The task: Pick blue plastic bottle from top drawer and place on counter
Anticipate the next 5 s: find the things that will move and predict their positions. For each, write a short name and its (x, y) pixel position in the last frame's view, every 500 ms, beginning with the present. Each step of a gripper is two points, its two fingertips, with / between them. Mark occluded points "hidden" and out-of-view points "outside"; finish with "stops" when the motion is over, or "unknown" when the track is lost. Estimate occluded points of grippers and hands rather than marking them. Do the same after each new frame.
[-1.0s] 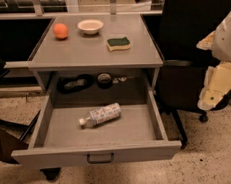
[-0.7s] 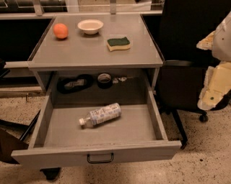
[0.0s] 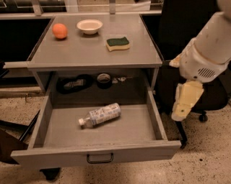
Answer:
clear blue plastic bottle with white cap: (101, 115) (101, 115) (101, 115) (101, 115) (101, 115) (101, 115) (101, 115) (100, 115) (96, 116) (94, 110) (93, 103)
robot gripper with yellow fingers: (176, 119)/(170, 64) (165, 122)/(159, 70) (154, 125)/(149, 76) (134, 121)/(130, 76) (115, 117)/(111, 76) (102, 117)/(100, 80) (105, 129)/(103, 93) (105, 133)/(102, 100) (99, 128)/(96, 102) (97, 120)/(95, 97) (94, 111)/(93, 93)

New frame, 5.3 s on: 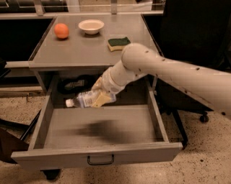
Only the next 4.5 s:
clear blue plastic bottle with white cap: (92, 99) (90, 90) (89, 75) (88, 57) (88, 38) (88, 42) (89, 44) (89, 45) (88, 42) (89, 45)
robot gripper with yellow fingers: (93, 106)/(92, 90) (90, 98)/(89, 79) (89, 83)/(88, 64) (89, 64)/(88, 46) (89, 46)/(88, 28) (89, 49)/(89, 33) (90, 51)/(90, 35) (90, 52)/(90, 36) (89, 50)/(90, 33) (90, 54)/(92, 26)

